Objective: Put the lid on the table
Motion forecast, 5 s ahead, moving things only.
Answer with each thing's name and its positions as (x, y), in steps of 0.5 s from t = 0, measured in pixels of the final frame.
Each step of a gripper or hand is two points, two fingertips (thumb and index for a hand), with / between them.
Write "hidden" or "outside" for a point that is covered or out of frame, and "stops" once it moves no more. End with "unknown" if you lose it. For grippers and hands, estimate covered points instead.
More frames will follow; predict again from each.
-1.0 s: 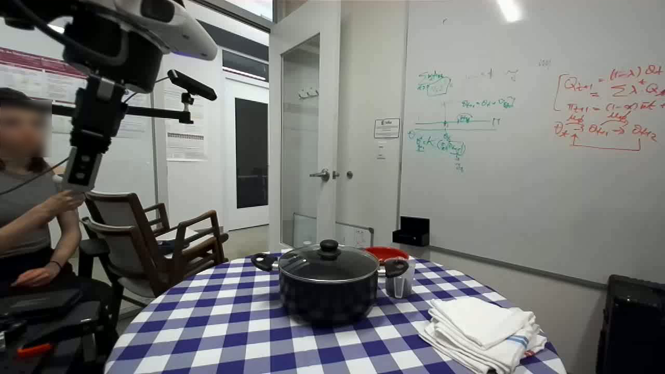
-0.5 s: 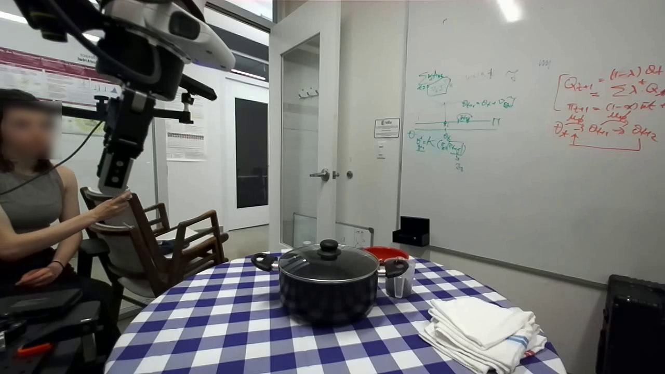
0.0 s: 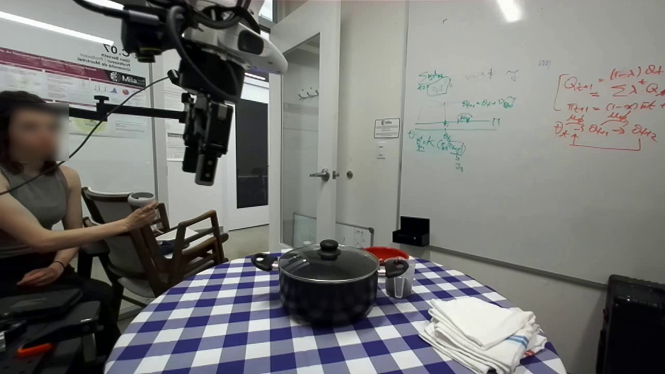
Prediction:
glass lid with black knob: (328, 262) (328, 262) (328, 262) (328, 262) (328, 262) (328, 262) (328, 262) (328, 262) (329, 262) (332, 259) (341, 241)
hand on the left: (31, 272)/(18, 283) (40, 272)/(27, 282) (58, 271)/(50, 280) stops
hand on the right: (146, 206)/(158, 205) (165, 216)/(177, 213) (182, 219)/(191, 216) (180, 233)/(188, 230) (176, 239)/(185, 236) (175, 245)/(184, 241) (176, 248)/(185, 245) (178, 252)/(187, 249) (178, 251)/(188, 248) (173, 236)/(183, 233) (153, 209)/(164, 206)
gripper: (201, 186)/(188, 175) (264, 195)/(249, 182) (305, 201)/(287, 190) (339, 202)/(319, 195) (336, 221)/(317, 214) (333, 231)/(314, 224) (333, 238)/(314, 231) (335, 246)/(316, 238) (336, 254)/(324, 248) (336, 253)/(326, 248) (352, 226)/(341, 223)

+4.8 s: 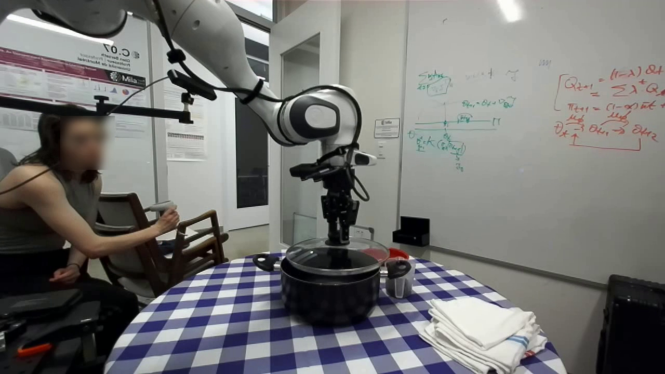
glass lid with black knob: (338, 253) (346, 221) (312, 252) (242, 309) (218, 319) (214, 325) (228, 331) (243, 345) (258, 358) (264, 365) (270, 372)
hand on the left: (57, 272)/(50, 280) (55, 271)/(48, 280) (52, 263)/(44, 272) (43, 246)/(34, 253) (40, 238)/(30, 245) (43, 237)/(34, 245) (46, 239)/(38, 246) stops
hand on the right: (165, 213)/(176, 210) (134, 203)/(146, 200) (97, 217)/(112, 214) (97, 233)/(110, 230) (104, 244)/(116, 241) (116, 254)/(128, 251) (121, 263)/(134, 262) (123, 268)/(135, 266) (122, 270)/(133, 269) (117, 271)/(129, 269) (112, 271)/(124, 269)
gripper: (344, 244)/(333, 239) (355, 202)/(344, 200) (322, 226)/(314, 221) (250, 295)/(252, 279) (228, 303)/(230, 288) (224, 311)/(227, 295) (238, 319)/(240, 303) (252, 334)/(254, 317) (263, 350)/(266, 330) (271, 358)/(276, 338) outside/(277, 348)

